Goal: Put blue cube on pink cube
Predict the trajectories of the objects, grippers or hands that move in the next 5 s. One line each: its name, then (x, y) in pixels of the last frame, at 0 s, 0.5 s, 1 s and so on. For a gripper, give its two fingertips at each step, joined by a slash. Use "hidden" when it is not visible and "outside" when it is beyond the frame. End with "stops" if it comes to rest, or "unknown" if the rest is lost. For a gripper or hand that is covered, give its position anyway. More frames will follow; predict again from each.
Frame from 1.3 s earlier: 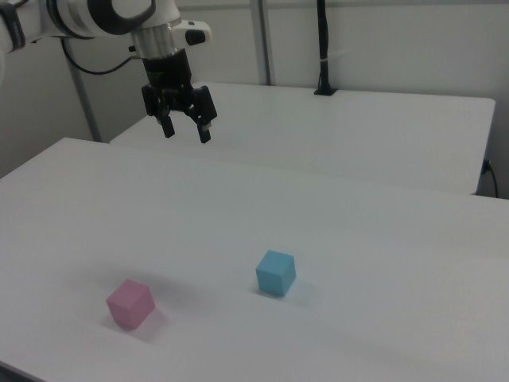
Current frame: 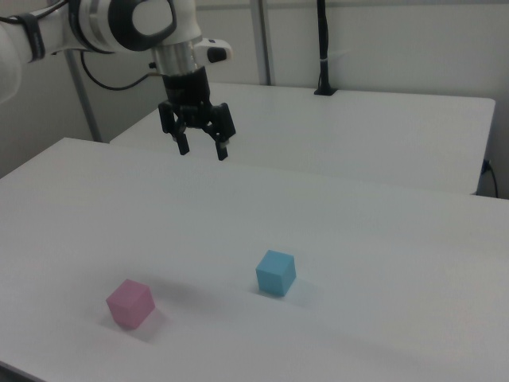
blue cube: (276, 273) (276, 273) (276, 273) (276, 273) (276, 272) (276, 271) (265, 223) (238, 183) (188, 178) (139, 172) (117, 207)
gripper: (221, 158)/(186, 154) (267, 182)/(229, 178) (285, 240)/(248, 233) (296, 267)/(260, 259) (295, 273)/(259, 267) (289, 278)/(266, 274) (279, 235)/(254, 231) (267, 182)/(243, 179) (223, 164)/(201, 161) (155, 173)/(131, 170) (113, 203)/(90, 198)

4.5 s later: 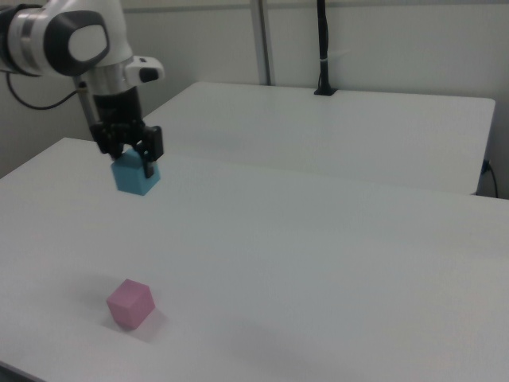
blue cube: (136, 172) (115, 210) (109, 244) (119, 269) (122, 276) (125, 283) stops
gripper: (149, 176)/(126, 173) (113, 205)/(89, 200) (119, 253)/(97, 247) (132, 273)/(112, 268) (137, 280)/(117, 274) (136, 287)/(116, 282) (140, 285)/(109, 277) (139, 254)/(108, 247) (153, 174)/(124, 168) (182, 152)/(153, 145) (195, 148)/(165, 141)

